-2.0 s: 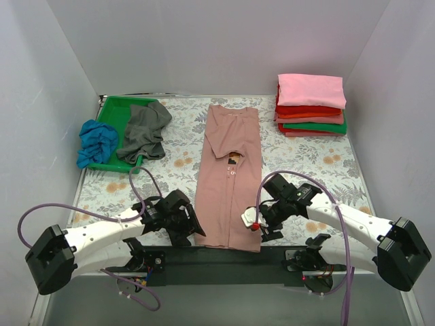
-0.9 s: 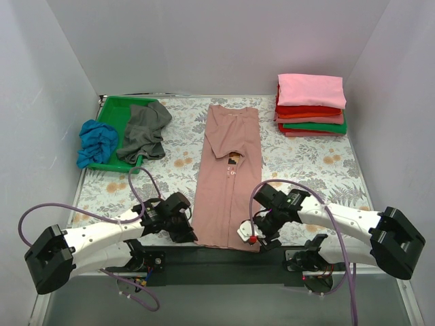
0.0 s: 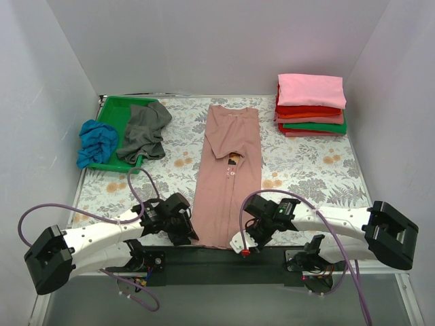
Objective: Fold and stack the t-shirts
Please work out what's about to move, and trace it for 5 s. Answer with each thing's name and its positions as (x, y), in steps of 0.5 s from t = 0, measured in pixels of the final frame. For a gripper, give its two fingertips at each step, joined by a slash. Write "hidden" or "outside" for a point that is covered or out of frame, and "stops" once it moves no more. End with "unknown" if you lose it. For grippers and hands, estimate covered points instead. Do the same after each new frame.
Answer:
dusty pink t-shirt: (229, 179) (230, 181) (234, 181) (237, 181) (237, 181) (237, 181) (237, 183) (237, 183) (237, 183) stops
robot's left gripper: (190, 242)/(198, 238) (192, 245)/(203, 239) (203, 219)/(219, 219) (206, 207)/(215, 224) (223, 240)/(223, 260) (221, 237)/(222, 255) (223, 241)/(223, 244) (219, 239)/(219, 241) (217, 236)/(218, 238) stops
robot's right gripper: (250, 246)/(248, 244) (253, 245)/(253, 245) (263, 244)/(263, 244) (276, 246)/(269, 237) (275, 227)/(271, 214) (275, 223)/(272, 209) (273, 232)/(268, 216) (271, 250)/(262, 236) (270, 256)/(261, 244) (259, 246)/(259, 246) (262, 239)/(262, 239)

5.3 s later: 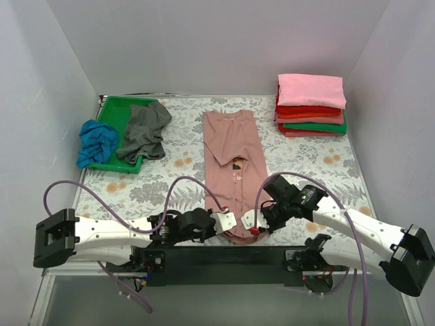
dusty pink t-shirt: (236, 179) (236, 165) (236, 157) (236, 155) (236, 154) (236, 154) (236, 154) (234, 155) (231, 158) stops
robot's left gripper: (219, 223)/(219, 226) (219, 180)/(220, 182) (217, 151)/(218, 153) (217, 147)/(218, 149) (199, 114)/(216, 120) (195, 182)/(210, 180) (204, 185)/(212, 183) (209, 188)/(210, 187) (206, 198)/(207, 198) (206, 198)/(207, 198) (205, 202)/(206, 201)
robot's right gripper: (261, 227)/(261, 227) (262, 179)/(262, 179) (254, 149)/(254, 149) (254, 147)/(254, 146) (255, 131)/(262, 120) (265, 183)/(272, 176) (265, 185)/(272, 180) (267, 184)/(267, 184) (267, 190)/(270, 187) (263, 194)/(266, 193) (266, 195)/(266, 195)

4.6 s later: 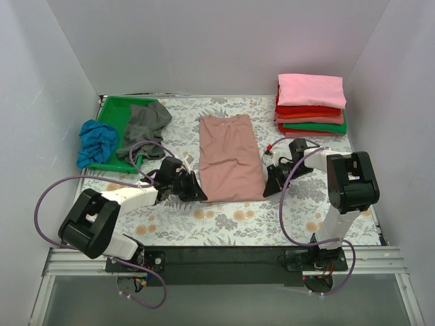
dusty pink t-shirt: (230, 160) (230, 162) (233, 165) (235, 168) (236, 168) (236, 168) (236, 168) (236, 168) (236, 169) (235, 175) (231, 190)
robot's left gripper: (206, 198)/(207, 198) (205, 202)/(206, 202) (205, 203)/(206, 203) (197, 203)/(207, 200) (184, 166)/(204, 174) (197, 193)/(206, 215) (208, 201)/(213, 222) (212, 198)/(216, 214) (216, 200)/(218, 208) (217, 219)/(217, 221) (220, 223)/(220, 227)
robot's right gripper: (264, 195)/(264, 194) (267, 195)/(267, 195) (268, 196)/(268, 196) (272, 198)/(273, 197) (276, 183)/(280, 173) (264, 212)/(261, 189) (265, 208)/(263, 187) (266, 211)/(264, 191) (263, 205)/(261, 193) (266, 211)/(266, 211) (268, 207)/(268, 207)

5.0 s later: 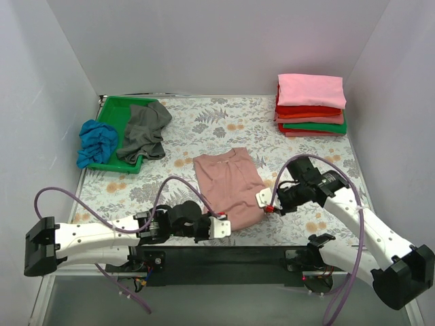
dusty pink t-shirt: (231, 190) (230, 184) (229, 177) (228, 173) (228, 172) (228, 172) (222, 175) (224, 173) (246, 142) (256, 121) (262, 95)
robot's left gripper: (221, 227)/(221, 230) (202, 168)/(203, 171) (198, 159)/(200, 161) (200, 157)/(202, 159) (167, 130)/(191, 131) (169, 176)/(190, 177) stops
robot's right gripper: (268, 209)/(268, 209) (244, 154)/(244, 154) (240, 149)/(240, 149) (243, 149)/(243, 147) (256, 150)/(269, 141) (244, 164)/(256, 160) (235, 165)/(239, 163) (239, 160)/(239, 160) (259, 127)/(259, 127) (269, 102)/(269, 102) (275, 77)/(275, 77)

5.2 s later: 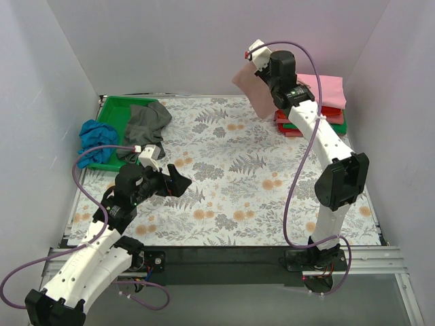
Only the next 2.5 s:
dusty pink t-shirt: (264, 88) (284, 76) (302, 77) (311, 84) (317, 88) (317, 88)
robot's left gripper: (171, 177)/(191, 180) (172, 177)/(192, 180) (172, 177)/(192, 180) (172, 177)/(192, 180) (172, 177)/(192, 180) (163, 165)/(185, 164)
robot's right gripper: (277, 70)/(277, 70) (299, 53)/(299, 53) (315, 61)/(315, 61) (327, 63)/(327, 63) (329, 76)/(347, 67) (294, 107)/(314, 90)

